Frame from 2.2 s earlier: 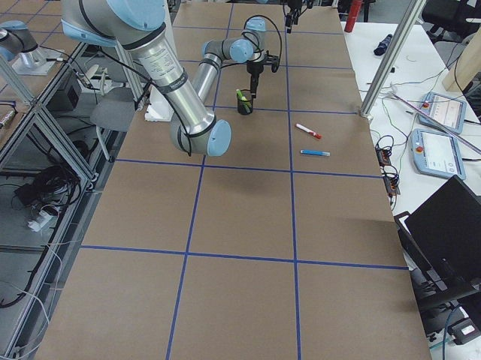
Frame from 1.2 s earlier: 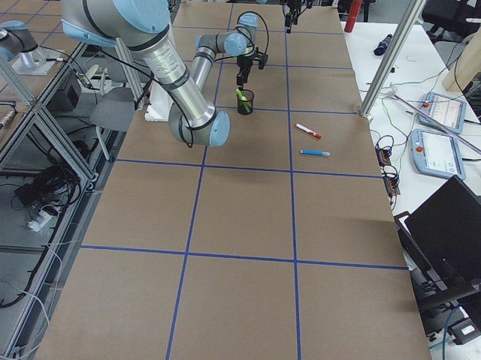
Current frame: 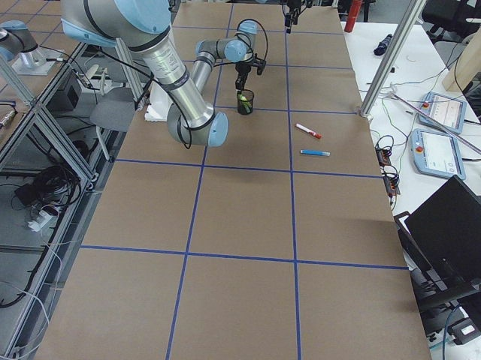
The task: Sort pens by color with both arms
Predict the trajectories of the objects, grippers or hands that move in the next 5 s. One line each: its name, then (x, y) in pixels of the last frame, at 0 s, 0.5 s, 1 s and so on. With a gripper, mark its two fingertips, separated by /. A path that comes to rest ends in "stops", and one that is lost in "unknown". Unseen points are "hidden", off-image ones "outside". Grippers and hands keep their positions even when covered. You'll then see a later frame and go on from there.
green highlighter pen: (243, 101) (244, 101) (248, 98) (256, 91) (268, 85) (285, 85) (302, 92) (317, 100) (313, 110) (310, 119) (310, 119)
robot's right gripper: (241, 90)/(239, 94) (240, 91)/(239, 93) (241, 89)/(240, 91) (248, 81)/(247, 83) (263, 72)/(262, 74) (279, 75)/(278, 77) (298, 82)/(297, 84) (308, 93)/(308, 95) (309, 105)/(309, 107) (309, 101)/(309, 109) (316, 96)/(316, 108)

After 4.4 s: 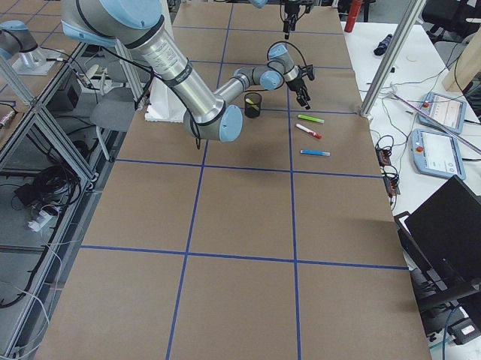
robot's left gripper: (292, 32)/(286, 40) (291, 33)/(286, 40) (286, 36)/(286, 44) (274, 47)/(279, 56) (261, 64)/(267, 73) (252, 82)/(260, 91) (251, 93)/(259, 102) (251, 98)/(257, 104) stops
robot's right gripper: (309, 103)/(309, 108) (314, 96)/(314, 108) (322, 96)/(323, 109) (329, 104)/(332, 119) (330, 123)/(336, 140) (329, 140)/(337, 158) (328, 147)/(337, 165) (328, 148)/(337, 166) (328, 148)/(337, 167) stops

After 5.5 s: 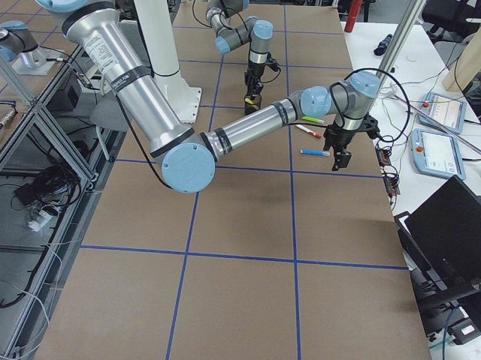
yellow highlighter pen: (253, 105) (253, 105) (253, 105) (253, 105) (252, 103) (250, 97) (248, 92) (252, 84) (264, 73) (279, 65) (300, 72)
robot's left gripper: (248, 96)/(252, 101) (248, 96)/(251, 101) (247, 97)/(250, 102) (244, 99)/(247, 103) (245, 100)/(246, 102) (245, 100)/(246, 102) (242, 92)/(243, 94) (238, 75)/(238, 77) (248, 60)/(249, 61) (266, 58)/(266, 59) (289, 67)/(288, 68)

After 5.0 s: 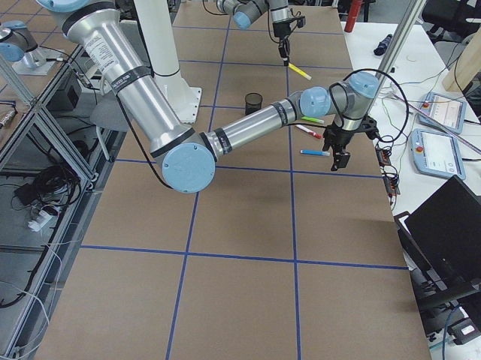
yellow highlighter pen: (299, 71) (312, 83) (321, 91) hidden hidden hidden hidden hidden (311, 111) stops
robot's left gripper: (287, 66)/(286, 67) (306, 75)/(305, 76) (313, 91)/(312, 93) (307, 99)/(306, 100) (307, 95)/(301, 104) (309, 92)/(303, 101) (313, 71)/(308, 79) (316, 41)/(312, 48) (305, 13)/(301, 21) outside outside
robot's right gripper: (325, 151)/(333, 170) (325, 152)/(333, 170) (324, 152)/(331, 171) (323, 153)/(331, 171) (323, 152)/(330, 170) (323, 153)/(331, 171) (326, 160)/(335, 180) (322, 186)/(333, 208) (311, 209)/(321, 233) (304, 219)/(313, 244) (303, 220)/(311, 245)

